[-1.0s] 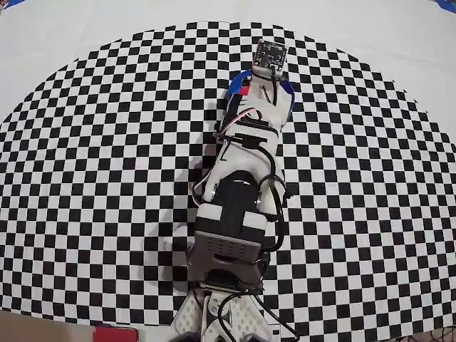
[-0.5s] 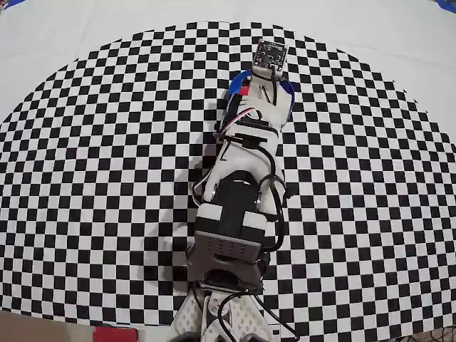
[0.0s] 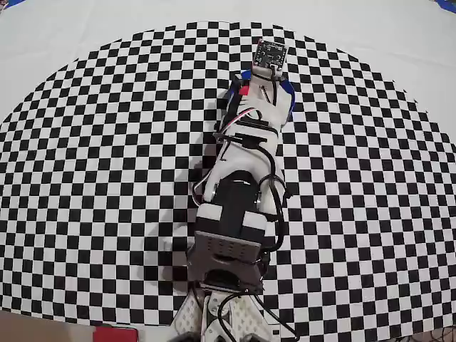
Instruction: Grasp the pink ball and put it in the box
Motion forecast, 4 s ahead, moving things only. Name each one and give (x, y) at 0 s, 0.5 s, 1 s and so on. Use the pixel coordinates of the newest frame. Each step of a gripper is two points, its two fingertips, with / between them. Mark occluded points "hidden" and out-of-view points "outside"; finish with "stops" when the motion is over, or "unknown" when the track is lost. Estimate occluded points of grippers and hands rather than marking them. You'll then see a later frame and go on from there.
gripper: (284, 54)/(259, 50) (283, 54)/(257, 49) (242, 21)/(222, 11) (205, 33)/(205, 33) (197, 86)/(197, 86) (203, 124)/(203, 123) (219, 131)/(219, 131) (225, 148)/(225, 148) (226, 150)/(226, 150)

